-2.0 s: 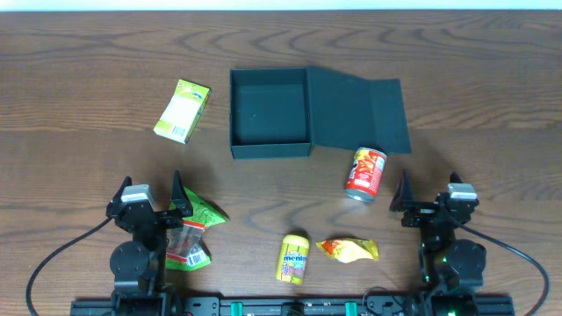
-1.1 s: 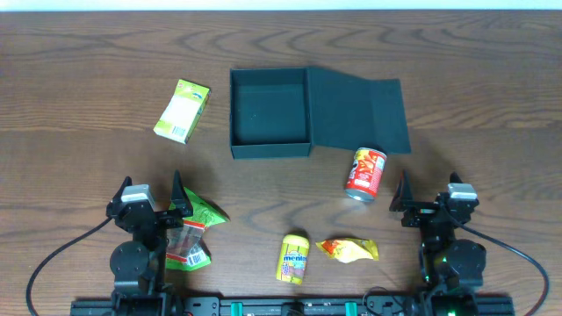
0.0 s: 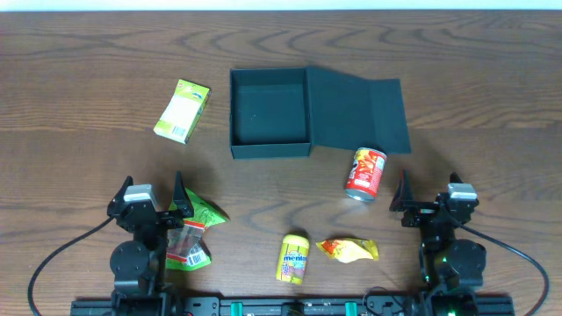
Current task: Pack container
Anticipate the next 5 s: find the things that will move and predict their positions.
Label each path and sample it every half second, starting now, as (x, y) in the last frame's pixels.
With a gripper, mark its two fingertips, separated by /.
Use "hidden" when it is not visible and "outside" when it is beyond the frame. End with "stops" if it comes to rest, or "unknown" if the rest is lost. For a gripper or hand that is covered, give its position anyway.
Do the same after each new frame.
robot's left gripper: (131, 178)/(177, 173) (115, 132)/(169, 132) (132, 67)/(183, 80) (156, 94)/(197, 104) (152, 82)/(190, 96) (152, 98)/(187, 109) (167, 100)/(200, 116) (178, 117)/(212, 130) (181, 128)/(219, 138) (160, 198)/(206, 198) (166, 238)/(207, 221)

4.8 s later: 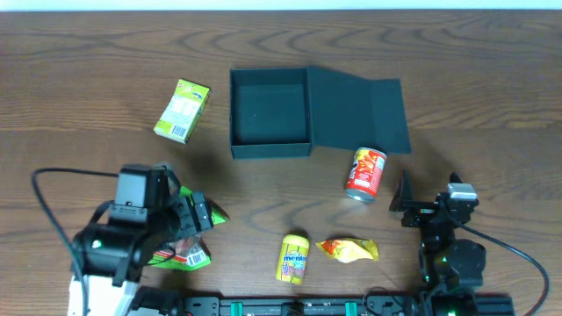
green snack bag: (185, 230) (185, 230) (185, 230) (200, 217) (218, 202) (221, 198) (221, 198) (221, 197) (220, 196) (227, 197) (235, 197)
robot's left gripper: (166, 216)/(208, 204) (165, 243)/(204, 226) (172, 246)/(212, 232) (188, 231)/(225, 217) (212, 205)/(249, 203) (200, 182)/(236, 198) (211, 196)/(244, 211) (206, 192)/(240, 207) (212, 197)/(230, 205) (217, 197)/(229, 199) (229, 168)/(244, 163)

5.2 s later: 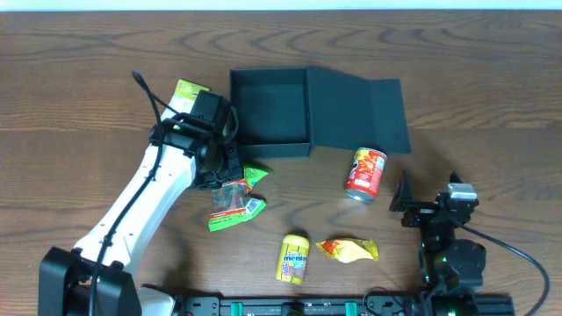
dark green box with hinged lid: (318, 111) (318, 111) (318, 111) (318, 111) (318, 112) (318, 113) (313, 107) (300, 102) (283, 111) (278, 113) (273, 104)
robot's left gripper: (221, 177)/(240, 173) (247, 142)/(270, 177) (283, 128)/(290, 170) (294, 135)/(296, 175) (294, 144)/(297, 162) (293, 143)/(295, 161) (291, 152)/(291, 153) (310, 124)/(310, 124) (317, 126)/(317, 127) (319, 101)/(320, 101) (313, 100)/(314, 100)

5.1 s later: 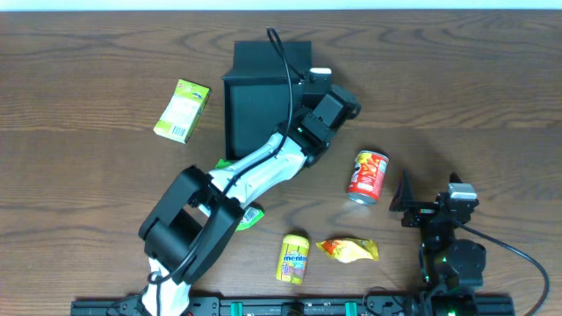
green snack bag: (235, 197) (235, 197) (235, 197) (235, 197) (236, 198) (236, 198) (237, 198) (239, 196) (238, 196) (237, 185) (250, 150)
dark green box with hinged lid: (272, 102) (296, 98) stops
robot's left gripper: (312, 100)/(312, 100) (335, 109)/(336, 109) (333, 82)/(347, 85) (259, 106)/(299, 129) (216, 174)/(262, 168) (210, 200)/(251, 195) (211, 198)/(249, 193) (224, 194)/(250, 191) (235, 193)/(245, 192) (222, 206)/(230, 206) (242, 138)/(249, 140)

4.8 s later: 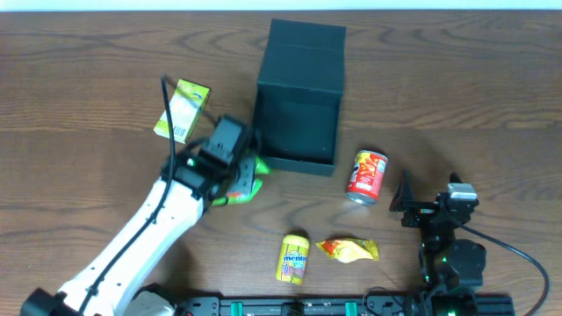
green snack bag: (236, 173) (271, 115) (285, 110) (285, 115) (289, 110) (286, 119) stops
robot's left gripper: (231, 170)/(239, 171) (262, 103)/(269, 106) (277, 108)/(285, 112) (277, 113)/(289, 118) (285, 108)/(290, 109) (279, 107)/(291, 111) (287, 103)/(288, 103) (290, 115)/(291, 115) (287, 127)/(287, 127) (287, 120)/(288, 120) (311, 131)/(312, 131)

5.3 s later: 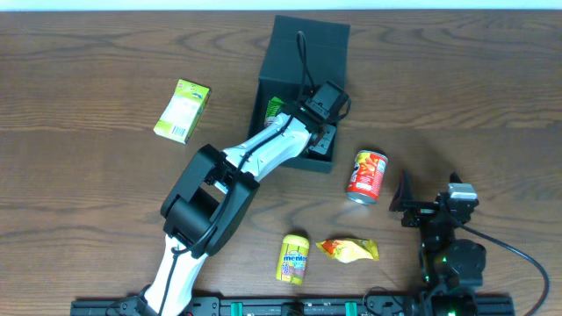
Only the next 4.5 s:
green snack bag: (287, 124) (282, 122) (276, 120) stops
robot's left gripper: (311, 134)/(312, 135) (290, 128)/(291, 128) (286, 126)/(287, 127) (278, 100)/(278, 101) (282, 109)/(283, 110) (286, 111)/(287, 111) (277, 105)/(278, 106) (267, 126)/(267, 127) (280, 162)/(281, 162) (273, 159)/(290, 164)

